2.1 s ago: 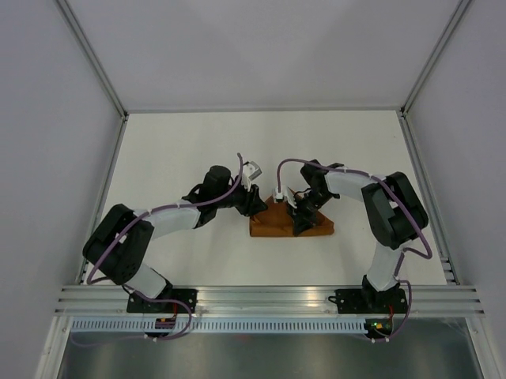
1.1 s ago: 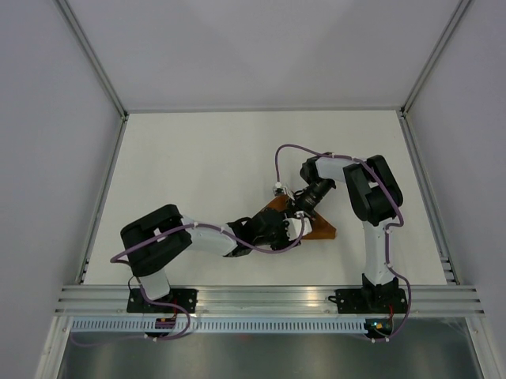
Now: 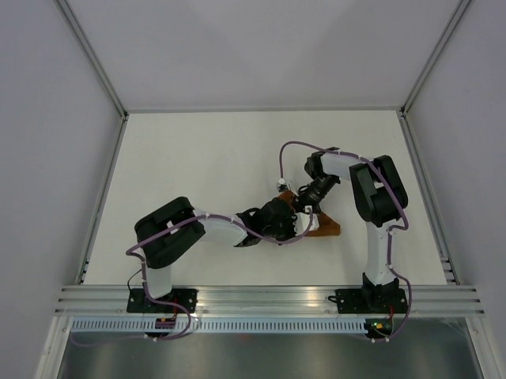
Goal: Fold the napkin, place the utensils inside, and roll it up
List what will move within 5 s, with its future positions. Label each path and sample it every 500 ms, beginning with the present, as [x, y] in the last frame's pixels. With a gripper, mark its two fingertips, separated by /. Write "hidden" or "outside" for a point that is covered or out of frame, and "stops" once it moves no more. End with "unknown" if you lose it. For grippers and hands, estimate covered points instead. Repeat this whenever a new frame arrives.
robot's left gripper: [299, 233]/[299, 233] [300, 231]/[300, 231] [299, 229]/[299, 229] [298, 229]/[298, 229] [296, 231]/[297, 232] [294, 228]/[296, 231] [277, 206]/[281, 210] [267, 207]/[273, 213] [282, 214]/[289, 230] [288, 215]/[294, 231] [292, 221]/[296, 236]
robot's right gripper: [300, 233]/[300, 229] [304, 211]/[304, 205] [315, 217]/[318, 207] [303, 235]/[305, 219] [299, 235]/[300, 225] [298, 232]/[298, 229] [297, 229]/[297, 227] [295, 225]/[295, 223] [296, 231]/[296, 230] stops

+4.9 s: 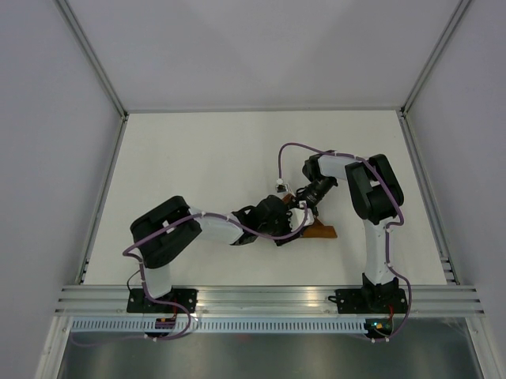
robot's left gripper: [292, 221]/[296, 237] [296, 232]/[297, 233] [298, 232]/[298, 234] [299, 232]/[299, 234] [295, 226]/[296, 227] [295, 225]/[295, 226] [295, 224]/[295, 225] [295, 224]/[296, 225] [295, 225]/[295, 225] [293, 223]/[295, 226] [278, 208]/[282, 211]
robot's right gripper: [297, 234]/[297, 233] [298, 234]/[298, 233] [301, 229]/[303, 225] [310, 212]/[313, 204] [303, 233]/[305, 218] [298, 238]/[299, 223] [297, 230]/[300, 215] [298, 231]/[300, 216] [296, 227]/[297, 217] stops

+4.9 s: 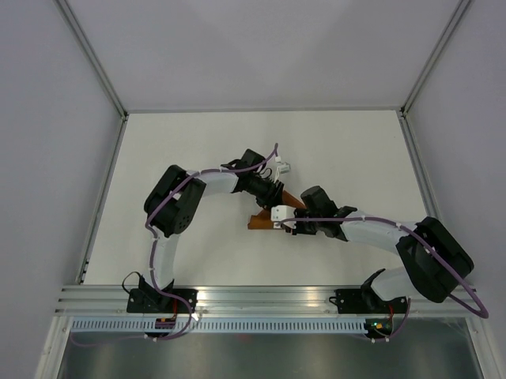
robot's left gripper: [282, 212]/[285, 215] [265, 194]/[270, 199] [277, 213]/[283, 223] [291, 218]/[296, 231] [292, 221]/[296, 235] [297, 227]/[298, 230] [298, 226]/[299, 229] [297, 224]/[298, 227] stops
robot's right gripper: [296, 227]/[296, 221] [294, 222]/[294, 217] [295, 222]/[295, 219] [299, 229]/[299, 227] [299, 230]/[299, 228] [299, 230]/[299, 228] [301, 226]/[302, 220] [311, 198]/[316, 189] [318, 213]/[324, 200] [302, 229]/[306, 211] [301, 223]/[301, 217]

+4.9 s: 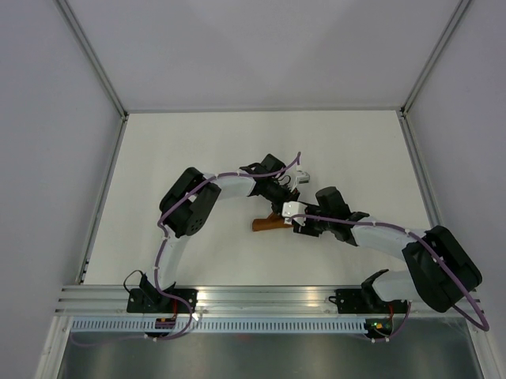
robot's left gripper: [297, 223]/[297, 224] [294, 219]/[296, 223] [275, 192]/[280, 196] [262, 192]/[268, 198] [280, 213]/[287, 226] [289, 216]/[294, 232] [292, 216]/[296, 231] [296, 223]/[297, 227] stops
robot's right gripper: [300, 226]/[302, 213] [300, 222]/[300, 219] [297, 223]/[297, 221] [296, 221]/[296, 219] [297, 223]/[297, 221] [299, 228]/[299, 227] [299, 228]/[299, 227] [300, 228]/[301, 227] [302, 225]/[303, 220] [306, 214]/[309, 207] [314, 208]/[318, 198]

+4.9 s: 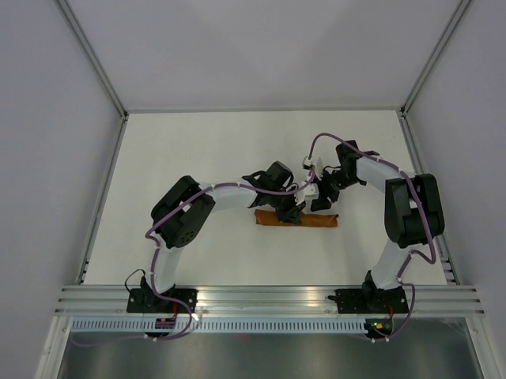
brown cloth napkin: [296, 220] [295, 223] [294, 225] [294, 225] [293, 225] [289, 220] [283, 211] [278, 192] [276, 178] stops
robot's left gripper: [299, 221]/[299, 224] [297, 227]/[297, 228] [296, 226]/[296, 227] [296, 225]/[296, 226] [295, 224]/[297, 227] [291, 213]/[294, 217] [273, 172]/[280, 176] [257, 154]/[265, 158] [254, 169]/[262, 174] stops
robot's right gripper: [311, 209]/[315, 200] [316, 214]/[321, 200] [315, 211]/[321, 197] [302, 235]/[303, 218] [300, 233]/[300, 220] [298, 226]/[298, 219] [290, 217]/[291, 211] [283, 198]/[286, 194] [277, 182]/[281, 180] [274, 183]/[281, 178] [274, 186]/[284, 180]

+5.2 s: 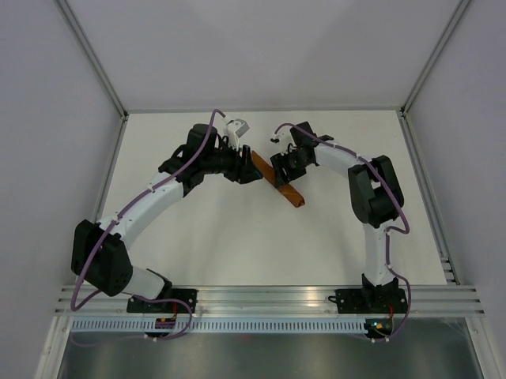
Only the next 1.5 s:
robot's left gripper: [254, 171]/[262, 176] [253, 171]/[262, 176] [244, 165]/[254, 171] [218, 177]/[232, 186]
robot's right gripper: [276, 185]/[287, 180] [278, 184]/[288, 179] [305, 155]/[316, 151] [354, 165]/[372, 160]

